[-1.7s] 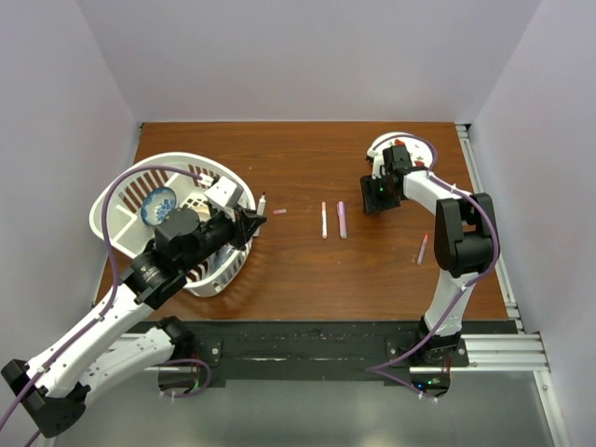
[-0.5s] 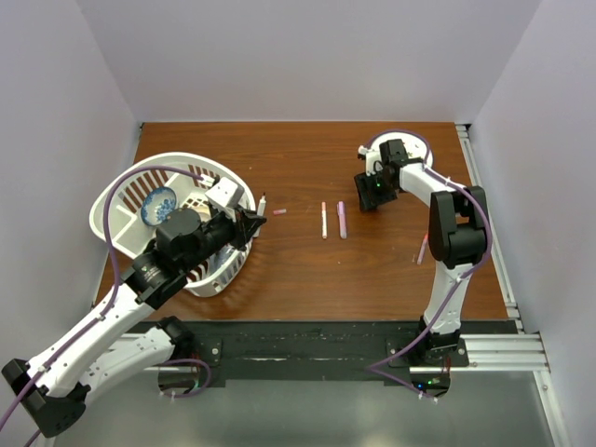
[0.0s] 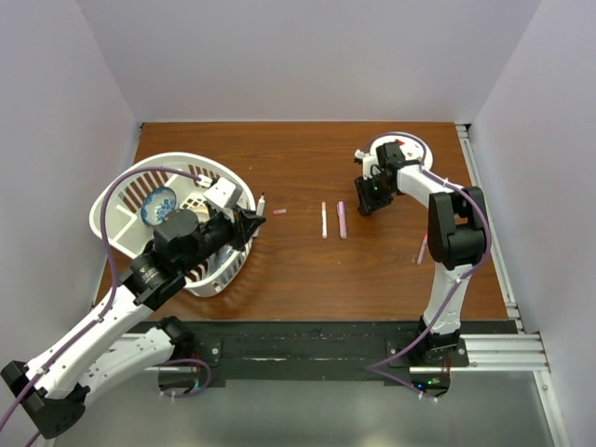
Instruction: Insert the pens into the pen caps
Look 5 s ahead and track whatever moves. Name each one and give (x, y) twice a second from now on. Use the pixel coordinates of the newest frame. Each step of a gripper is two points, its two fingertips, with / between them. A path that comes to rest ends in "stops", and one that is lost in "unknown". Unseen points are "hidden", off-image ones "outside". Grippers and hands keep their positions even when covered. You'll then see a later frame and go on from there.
white pen with black tip: (259, 214) (259, 214) (259, 214) (270, 222) (295, 239) (318, 247) (328, 247) (330, 246) (331, 246) (331, 247) (330, 242)
robot's left gripper: (261, 215)/(263, 216) (261, 215)/(263, 216) (261, 215)/(262, 216) (271, 222)/(272, 223) (299, 239)/(300, 240) (323, 250)/(324, 250) (333, 248)/(334, 249) stops
robot's right gripper: (362, 212)/(369, 209) (356, 211)/(365, 207) (356, 211)/(359, 210) (362, 224)/(362, 224) (362, 223)/(362, 223) (344, 215)/(344, 215) (344, 211)/(344, 211) (341, 211)/(341, 211) (341, 215)/(342, 215) (339, 219)/(339, 219) (339, 230)/(341, 228)

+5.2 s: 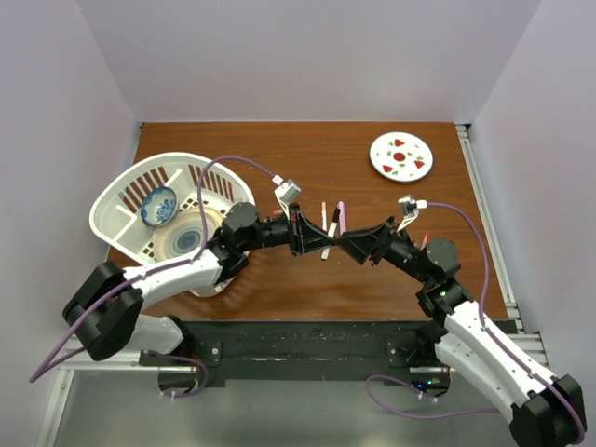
white pen with black tip: (330, 238) (319, 247) (319, 249) (319, 254) (319, 261) (319, 263) (320, 263) (322, 259) (311, 212) (317, 195) (314, 212)
black pen cap: (336, 215) (324, 223) (324, 225) (325, 231) (326, 239) (326, 241) (326, 241) (327, 236) (309, 191) (316, 174) hidden
robot's left gripper: (335, 240)/(335, 241) (324, 248)/(324, 248) (324, 249)/(324, 250) (325, 251)/(325, 252) (324, 261)/(324, 262) (326, 264)/(326, 264) (324, 264)/(324, 265) (326, 257)/(327, 258) (321, 211)/(322, 212) (313, 192)/(314, 192) (314, 213)/(315, 213)
robot's right gripper: (336, 238)/(342, 233) (333, 216)/(341, 209) (322, 218)/(329, 212) (316, 224)/(317, 223) (318, 239)/(319, 238) (317, 243)/(317, 242) (317, 246)/(317, 245) (318, 240)/(318, 239) (322, 233)/(330, 228) (340, 242)/(362, 233) (353, 249)/(377, 241)

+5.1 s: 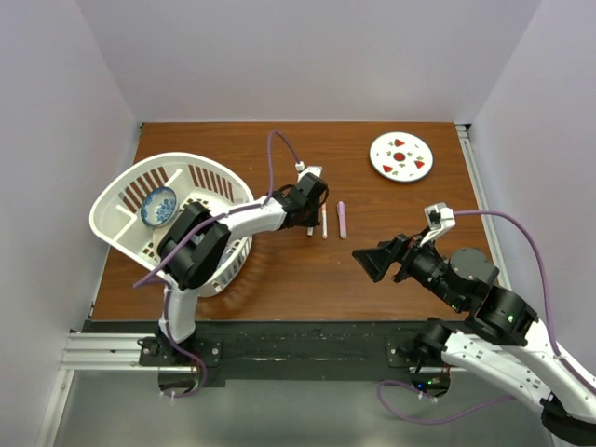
pink pen with red tip: hidden hidden hidden (422, 250) (422, 250) (415, 243) (347, 239) (321, 238) stops
robot's left gripper: (312, 220)/(313, 220) (306, 221)/(319, 223) (257, 178)/(289, 177) (238, 203)/(270, 211) (235, 205)/(266, 214) (233, 204)/(264, 213) (262, 203)/(288, 210) (297, 207)/(312, 213) (312, 214)/(320, 218) (323, 226)/(323, 226) (324, 228)/(324, 228)
robot's right gripper: (354, 250)/(378, 242) (353, 249)/(378, 242) (355, 220)/(388, 222) (412, 233)/(432, 240) (419, 246)/(430, 251) (417, 243)/(418, 244) (351, 235)/(352, 235) (319, 233)/(319, 233) (316, 235)/(316, 235) (312, 237)/(317, 235) (312, 253)/(315, 251)

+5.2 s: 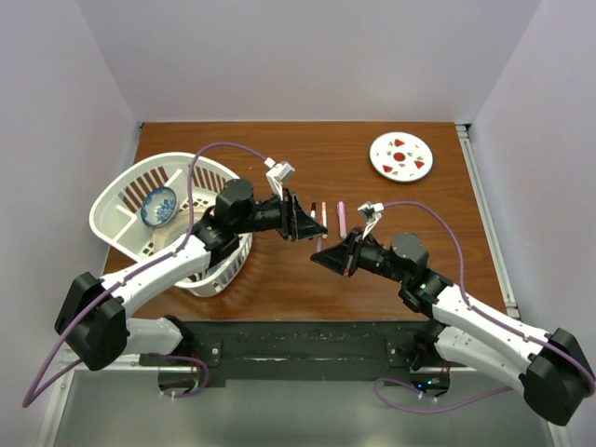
pink pen with red tip: (320, 237) (338, 240) (356, 241) (365, 243) (366, 243) (366, 242) (349, 246) (326, 249) (319, 248) stops
pink pen cap: hidden hidden (279, 212) (279, 212) hidden hidden hidden (307, 214) (307, 212) (314, 217) (318, 220)
robot's left gripper: (320, 225)/(326, 229) (301, 188)/(315, 205) (302, 207)/(305, 221) (293, 204)/(294, 217) (284, 205)/(285, 215) (285, 213)/(285, 214) (306, 187)/(307, 188) (307, 209)/(307, 209) (305, 204)/(305, 204) (313, 213)/(313, 213) (318, 213)/(318, 213)
robot's right gripper: (313, 255)/(313, 255) (328, 254)/(328, 254) (348, 258)/(348, 257) (356, 259)/(357, 258) (358, 257)/(358, 257) (357, 256)/(358, 256) (343, 264)/(343, 264) (319, 265)/(319, 265) (313, 265)/(313, 264) stops

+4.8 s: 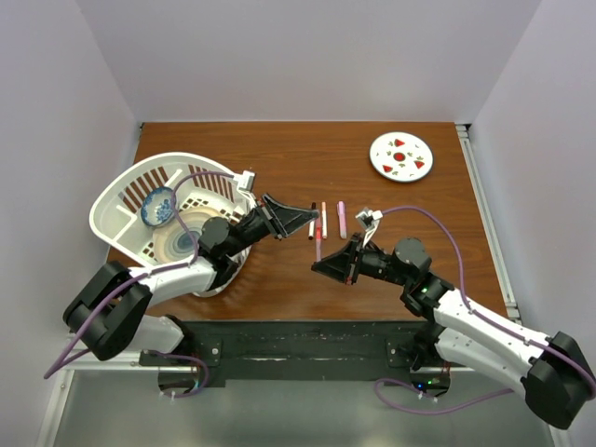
pink pen with red tip: (319, 247) (319, 248) (320, 249) (321, 251) (324, 254) (328, 253) (330, 248) (321, 225) (305, 226) (299, 229) (299, 229)
pink pen cap: (318, 219) (318, 222) (319, 230) (319, 234) (320, 237) (324, 236) (328, 231) (321, 205) (306, 209) (301, 214) (301, 214)
robot's left gripper: (317, 213)/(317, 213) (319, 215)/(319, 216) (320, 226)/(320, 226) (320, 233)/(321, 233) (321, 237)/(321, 238) (325, 242)/(325, 242) (326, 240)/(326, 241) (323, 199)/(324, 199) (306, 203)/(307, 203) (300, 209)/(303, 209) (300, 180)/(322, 181)
robot's right gripper: (313, 265)/(313, 265) (314, 266)/(314, 266) (317, 266)/(317, 266) (319, 268)/(319, 267) (323, 268)/(324, 267) (330, 268)/(330, 267) (329, 267)/(330, 265) (330, 266)/(344, 247) (339, 269)/(358, 247) (343, 265)/(363, 245) (345, 259)/(367, 245)

